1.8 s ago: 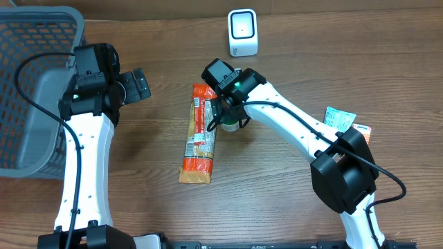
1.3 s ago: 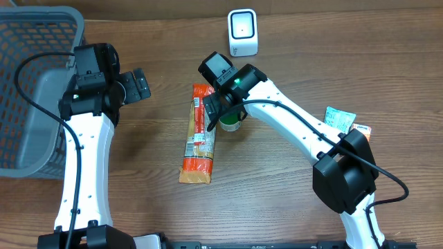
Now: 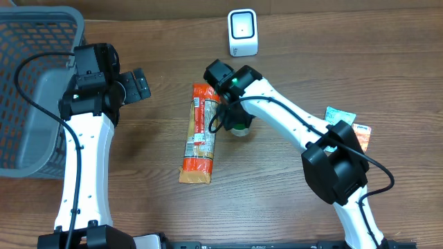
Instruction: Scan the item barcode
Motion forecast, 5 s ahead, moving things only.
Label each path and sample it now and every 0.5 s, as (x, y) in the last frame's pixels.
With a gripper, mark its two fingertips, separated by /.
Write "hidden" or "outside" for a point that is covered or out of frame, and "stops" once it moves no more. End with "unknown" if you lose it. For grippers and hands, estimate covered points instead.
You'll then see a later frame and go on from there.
small jar with green lid: (239, 123) (255, 131) (255, 131) (255, 131) (255, 131) (253, 131) (249, 131) (244, 130) (239, 129) stops
right gripper: (227, 123)/(251, 122) (233, 127)/(273, 124) (234, 128)/(274, 126) (235, 129)/(274, 127) (233, 128)/(273, 127) (239, 132)/(268, 130) (235, 131)/(263, 129) (231, 131)/(259, 128) (228, 130)/(254, 127) (224, 131)/(261, 126) (227, 131)/(257, 127)

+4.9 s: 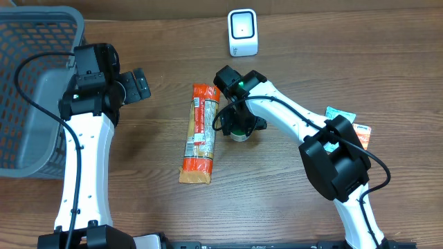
small jar with green lid: (239, 129) (243, 129) (254, 114) (266, 99) hidden hidden (245, 1) (244, 8) hidden hidden (307, 136)
right gripper: (226, 131)/(258, 127) (230, 131)/(256, 128) (242, 115)/(267, 114) (253, 99)/(279, 99) (257, 51)/(278, 54) (236, 21)/(258, 22) (233, 7)/(258, 4) (235, 13)/(257, 10) (253, 19)/(278, 21) (269, 68)/(299, 69) (285, 117)/(320, 116)

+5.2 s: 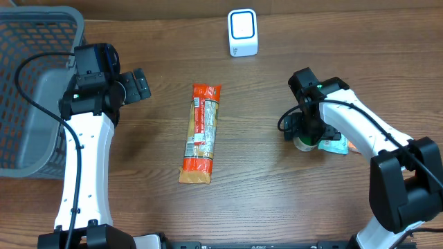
right gripper: (291, 136)/(328, 136) (283, 105)/(335, 107) (258, 122)/(313, 120) (256, 131)/(285, 128) (239, 131)/(259, 129) (217, 130)/(234, 128) (194, 129)/(209, 127) (194, 129)/(209, 128) (195, 129)/(208, 128) stops

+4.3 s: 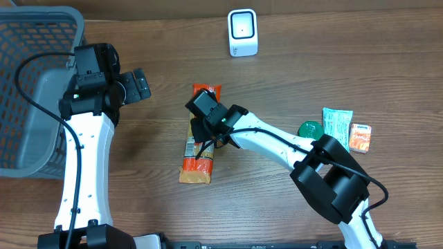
red stick packet: (199, 121) hidden hidden hidden (231, 104) (243, 105) (250, 105) (253, 102) (253, 101) (251, 98) (247, 88)
right gripper: (195, 129)/(208, 129) (197, 129)/(206, 129) (199, 129)/(205, 129) (211, 122)/(216, 122) (232, 113)/(238, 112) (246, 116)/(252, 115) (253, 117)/(260, 115) (255, 115)/(262, 113) (256, 114)/(263, 112) (253, 111)/(260, 109) (250, 102)/(257, 99)

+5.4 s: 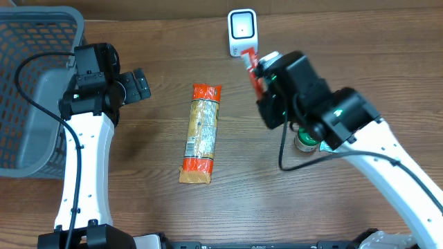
red stick packet: (257, 80) (277, 26) (270, 29) (263, 31) (257, 33) (257, 35) (257, 37) (262, 43) hidden (310, 96) (338, 104)
right gripper: (259, 93)/(266, 91) (278, 38)/(284, 37) (271, 38)/(277, 36) (265, 38)/(270, 36) (260, 38)/(264, 36) (260, 40)/(264, 37) (261, 42)/(265, 39) (269, 49)/(274, 46) (289, 63)/(295, 63) (308, 105)/(314, 105) (335, 114)/(342, 114)

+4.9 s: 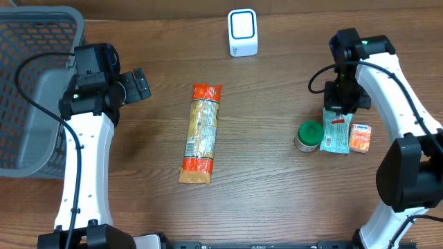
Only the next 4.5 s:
small jar with green lid: (309, 136) (309, 136) (314, 138) (319, 140) (325, 142) hidden hidden hidden hidden (326, 141)
red stick packet: (338, 99) (340, 124) hidden hidden hidden hidden hidden (336, 122) stops
small orange packet: (360, 138) (360, 138) hidden hidden hidden hidden hidden (370, 133) stops
right gripper: (335, 109)/(341, 109) (336, 132)/(344, 132) (327, 132)/(334, 131) (317, 131)/(324, 131) (307, 131)/(314, 130) (277, 125)/(299, 125) (247, 119)/(284, 119) (217, 113)/(269, 114) (217, 117)/(265, 118) (210, 122)/(254, 125)

